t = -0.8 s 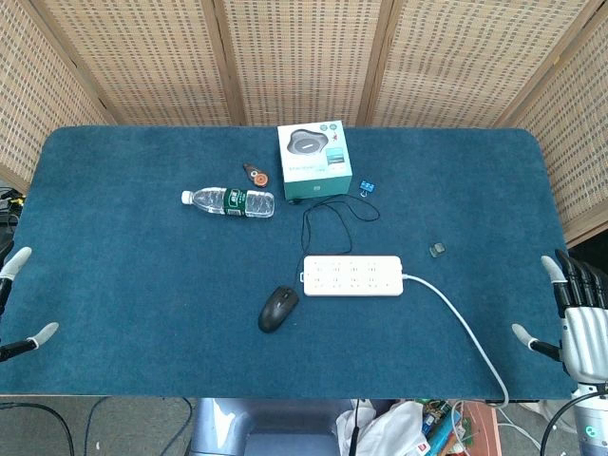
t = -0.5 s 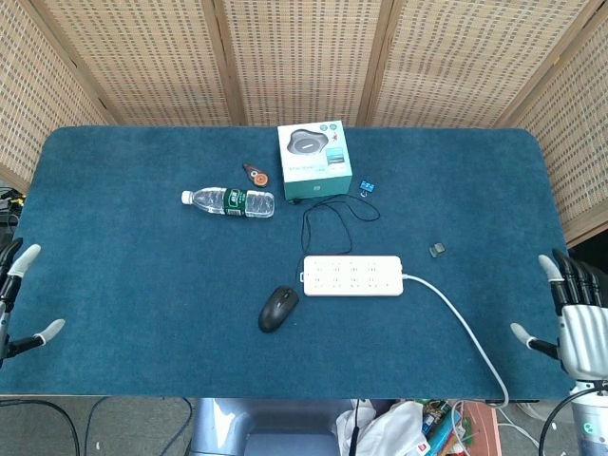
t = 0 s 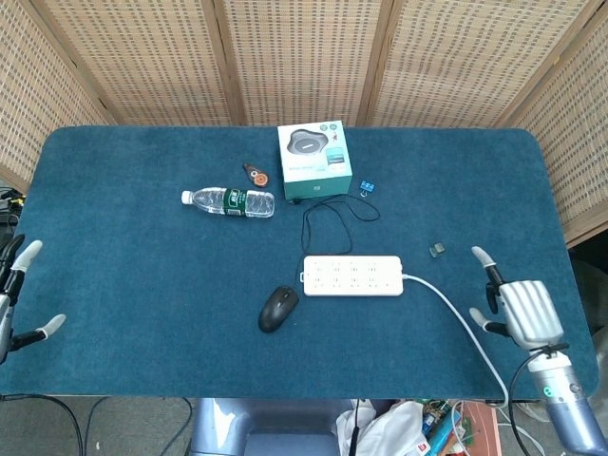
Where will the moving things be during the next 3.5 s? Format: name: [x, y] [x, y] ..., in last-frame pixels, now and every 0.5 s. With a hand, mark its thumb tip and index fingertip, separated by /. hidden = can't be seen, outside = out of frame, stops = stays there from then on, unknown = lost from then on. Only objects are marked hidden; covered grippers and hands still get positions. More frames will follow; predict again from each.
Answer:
right robot hand: [472, 311]/[475, 249] [438, 304]/[429, 264] [409, 298]/[390, 276] [402, 294]/[384, 273] [405, 293]/[388, 274] [404, 292]/[387, 273] [406, 286]/[389, 265] [411, 276]/[392, 254]

